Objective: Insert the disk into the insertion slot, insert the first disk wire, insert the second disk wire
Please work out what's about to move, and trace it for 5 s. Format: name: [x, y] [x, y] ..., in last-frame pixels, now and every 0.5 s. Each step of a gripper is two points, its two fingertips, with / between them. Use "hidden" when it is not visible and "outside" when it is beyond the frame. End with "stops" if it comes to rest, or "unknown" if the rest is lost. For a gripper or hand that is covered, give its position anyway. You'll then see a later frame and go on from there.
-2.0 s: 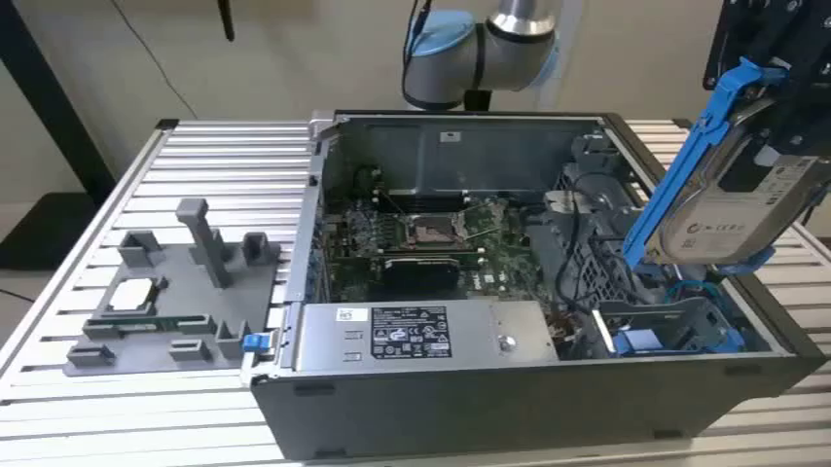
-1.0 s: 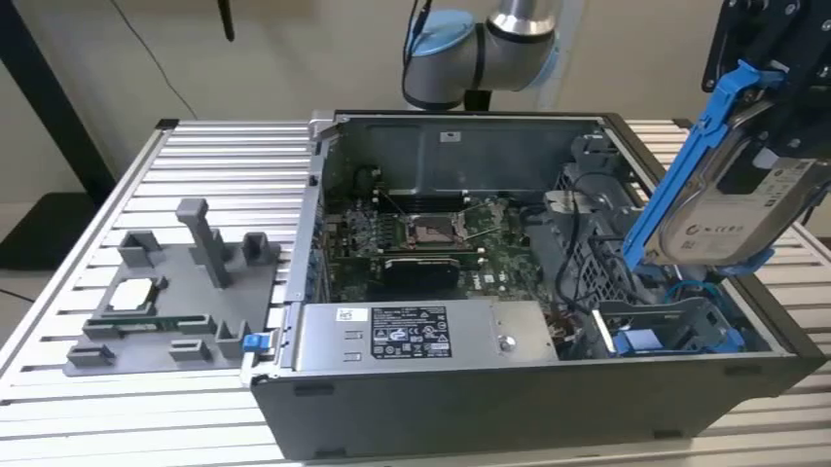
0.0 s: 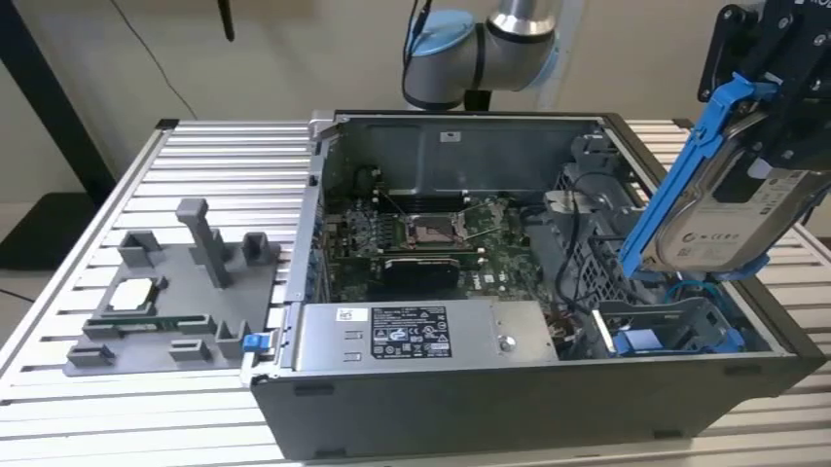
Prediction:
hard disk in blue caddy: [735, 192] [730, 203] [725, 212] [719, 221] [715, 228] [711, 233] [707, 239] [705, 242] stops
gripper: [715, 186]/[715, 186] [712, 195]/[712, 195] [708, 206]/[708, 206] [703, 214]/[703, 214] [699, 221]/[699, 221] [696, 226]/[696, 226] [693, 231]/[693, 231] [690, 236]/[690, 236] stops

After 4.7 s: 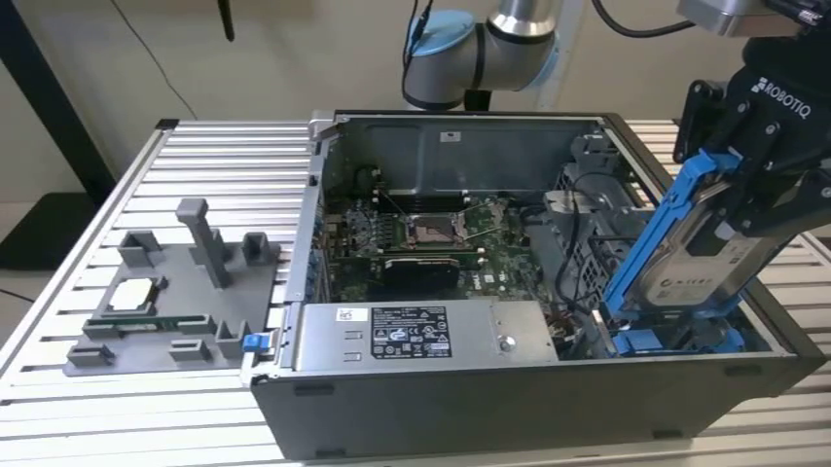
hard disk in blue caddy: [702, 246] [702, 247] [701, 248] [701, 249] [700, 250] [699, 251] [699, 253] [697, 255] [695, 258] stops

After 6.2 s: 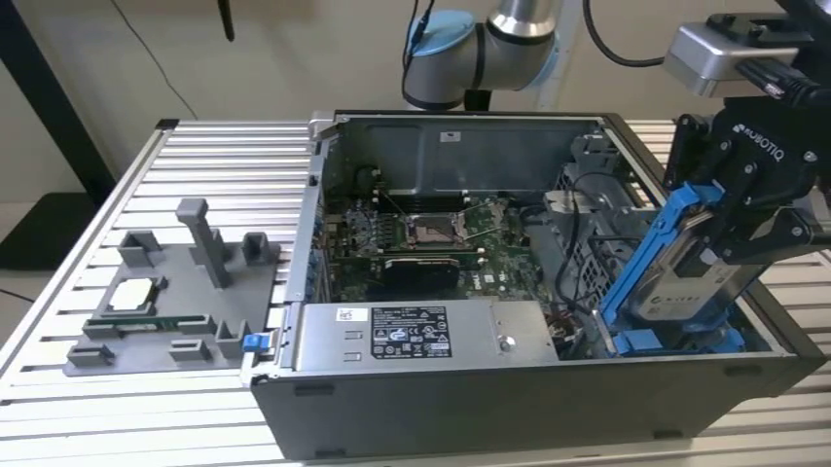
hard disk in blue caddy: [688, 267] [683, 274] [678, 281] [659, 311] [641, 340] stops
gripper: [678, 261]/[678, 261] [673, 268]/[673, 268] [667, 275]/[667, 275] [660, 258]/[681, 289] [651, 227]/[706, 307] [654, 219]/[711, 299] [658, 211]/[717, 290] stops

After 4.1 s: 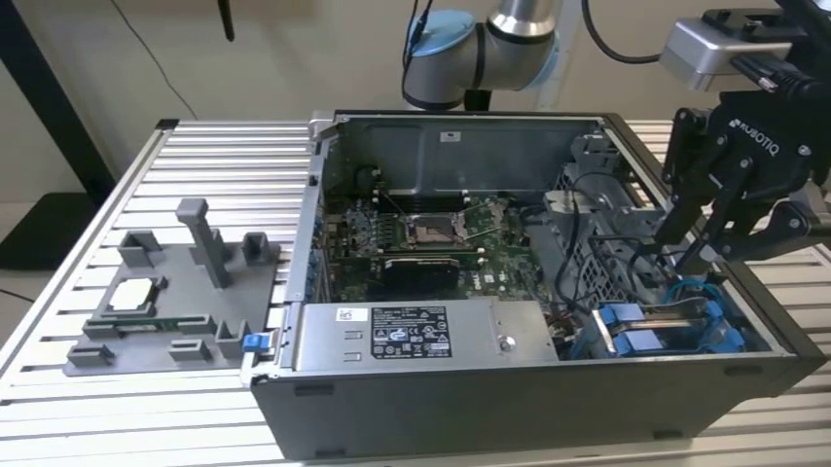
gripper: [657, 209]/[715, 288] [657, 208]/[714, 287] [656, 207]/[713, 286] [655, 204]/[713, 282] [656, 201]/[714, 278] [652, 197]/[709, 273] [647, 197]/[700, 271] [639, 197]/[689, 269] [637, 200]/[687, 270] [635, 205]/[682, 276] [647, 247]/[647, 247]

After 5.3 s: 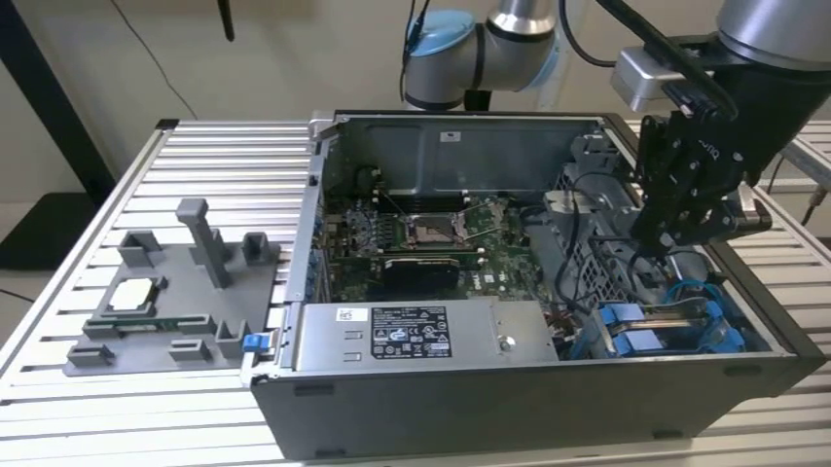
black disk wire: [606, 243] [606, 242] [606, 241] [608, 241] [611, 240] [614, 239] [616, 238] stops
gripper: [646, 245]/[646, 245] [645, 245]/[645, 245] [645, 245]/[645, 245] [646, 245]/[646, 245] [651, 245]/[651, 245] [658, 245]/[658, 245] [663, 245]/[663, 245] stops

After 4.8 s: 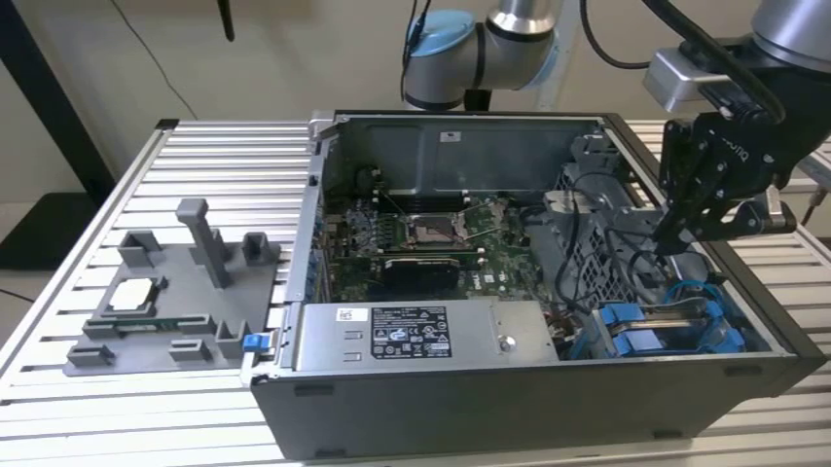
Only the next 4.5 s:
black disk wire: [622, 237] [624, 239] [626, 241] [628, 242] [631, 244] [631, 245] [632, 246] [634, 248] stops
gripper: [666, 246]/[666, 246] [668, 248]/[668, 248] [674, 257]/[674, 257] [682, 267]/[682, 267] [684, 271]/[684, 271] [684, 272]/[684, 272] [685, 276]/[685, 276] [684, 280]/[684, 280] [685, 285]/[685, 285] [683, 291]/[683, 291]

